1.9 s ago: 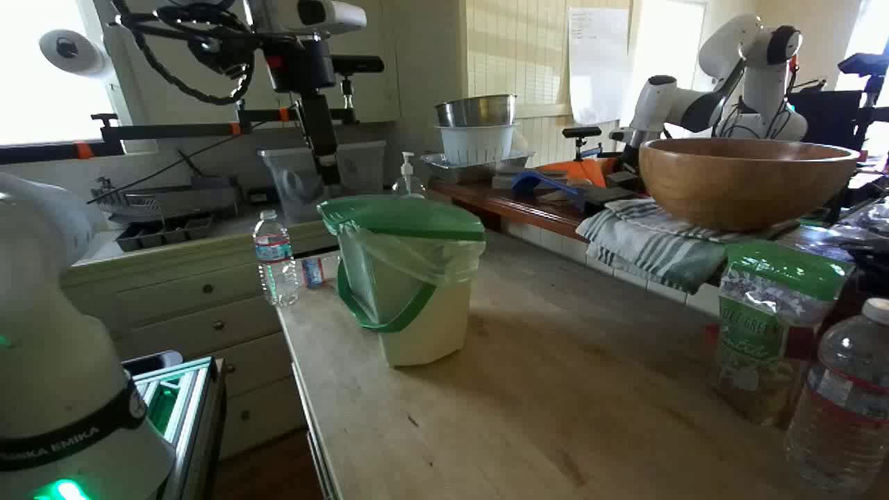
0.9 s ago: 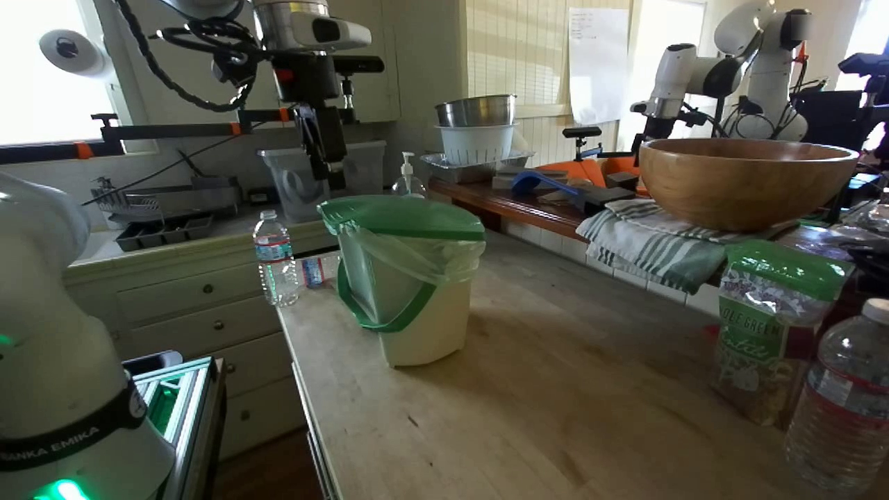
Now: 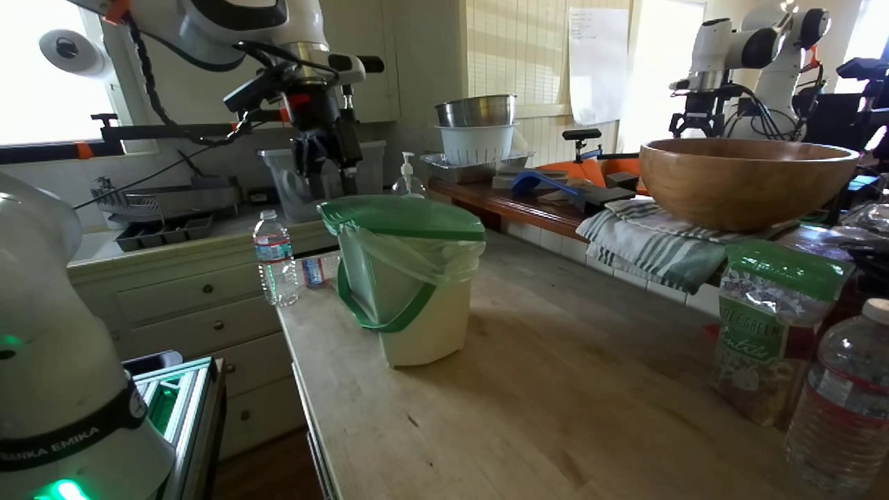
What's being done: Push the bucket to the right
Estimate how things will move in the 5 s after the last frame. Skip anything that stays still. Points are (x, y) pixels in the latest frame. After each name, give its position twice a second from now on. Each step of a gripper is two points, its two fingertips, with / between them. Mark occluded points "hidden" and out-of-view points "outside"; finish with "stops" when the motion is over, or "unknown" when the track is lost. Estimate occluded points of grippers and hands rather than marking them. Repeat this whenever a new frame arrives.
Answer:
white bucket with green lid and handle: (407, 278) (407, 278) (413, 280) (420, 283) (421, 285) (422, 286) (422, 286) (425, 288) (441, 294) (461, 300) (466, 302)
gripper: (353, 194)/(323, 199) (365, 188)/(333, 200) (369, 189)/(337, 201) (371, 192)/(338, 206) (371, 193)/(337, 210) (363, 192)/(328, 205) (372, 196)/(336, 209) (381, 206)/(343, 220) (395, 202)/(348, 225) (417, 218)/(361, 240) (421, 210)/(363, 237)

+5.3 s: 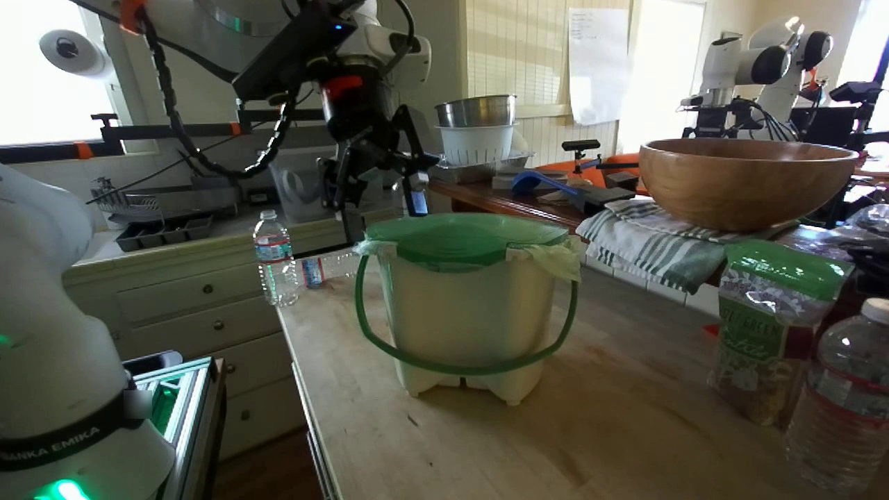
white bucket with green lid and handle: (468, 303) (468, 303) (468, 303) (468, 303) (468, 303) (468, 303) (468, 303) (471, 304) (481, 309) (490, 313) (493, 311)
gripper: (419, 215)/(360, 240) (396, 180)/(345, 207) (388, 211)/(345, 227) (367, 217)/(342, 220) (353, 222)/(350, 216) (345, 244)/(347, 234) (355, 269)/(352, 261) (362, 292)/(360, 288) (364, 294)/(363, 294) (366, 295)/(364, 295) (365, 287)/(363, 287)

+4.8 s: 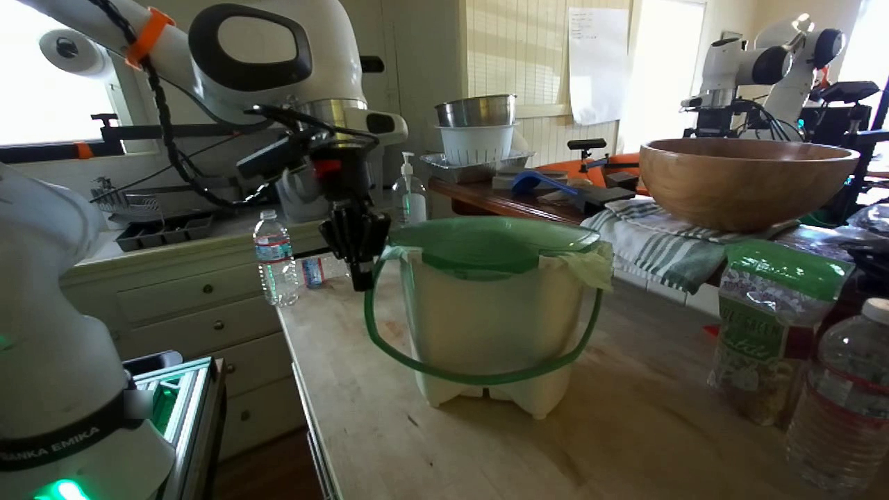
white bucket with green lid and handle: (493, 311) (493, 310) (497, 310) (502, 310) (511, 310) (513, 310) (521, 310) stops
gripper: (367, 290)/(365, 290) (348, 295)/(345, 295) (352, 279)/(329, 281) (387, 249)/(347, 257) (405, 252)/(372, 257) (408, 265)/(386, 263) (420, 263)/(406, 262) (419, 263)/(400, 262) (410, 252)/(392, 250) (376, 266)/(364, 262) (396, 268)/(382, 267)

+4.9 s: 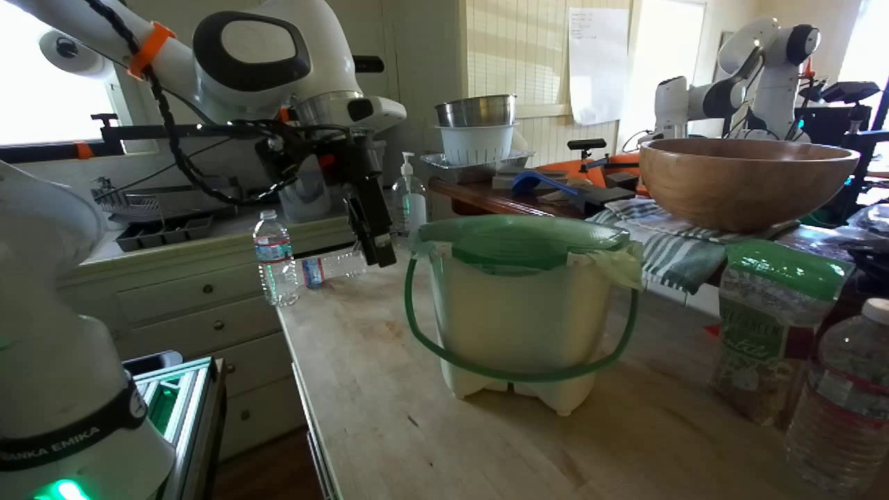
white bucket with green lid and handle: (522, 310) (523, 310) (529, 310) (534, 305) (512, 295) (473, 292) (449, 296) (451, 298) (469, 295) (476, 288) (474, 287)
gripper: (390, 264)/(377, 264) (408, 285)/(397, 282) (424, 294)/(420, 293) (424, 291)/(418, 291) (408, 274)/(403, 274) (358, 268)/(351, 269) (318, 280)/(309, 280) (328, 285)/(318, 286) (356, 278)/(347, 279) (377, 270)/(369, 271) (379, 266)/(372, 267)

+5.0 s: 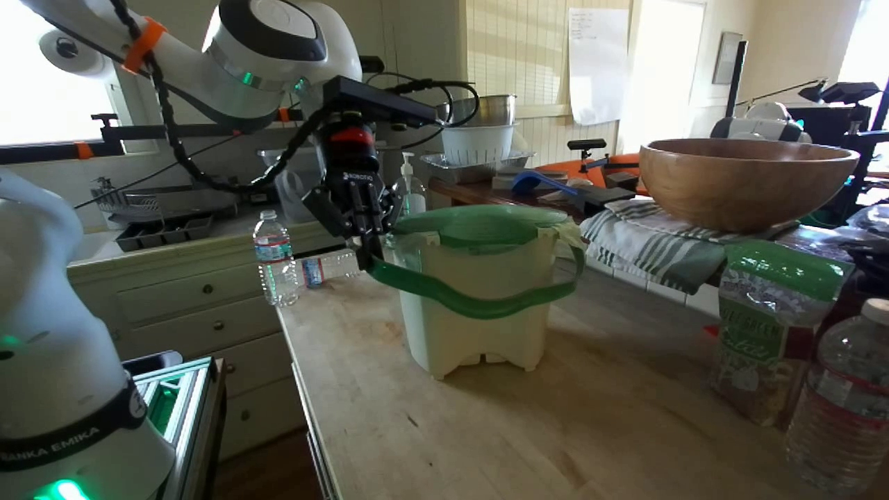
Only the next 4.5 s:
white bucket with green lid and handle: (474, 287) (468, 285) (452, 285) (446, 287) (449, 286) stops
gripper: (379, 266)/(372, 267) (384, 262)/(378, 262) (386, 263)/(380, 263) (385, 264)/(379, 264) (397, 258)/(362, 260) (406, 233)/(345, 237) (399, 206)/(330, 211) (398, 168)/(326, 185) (403, 142)/(338, 167) (400, 124)/(345, 151)

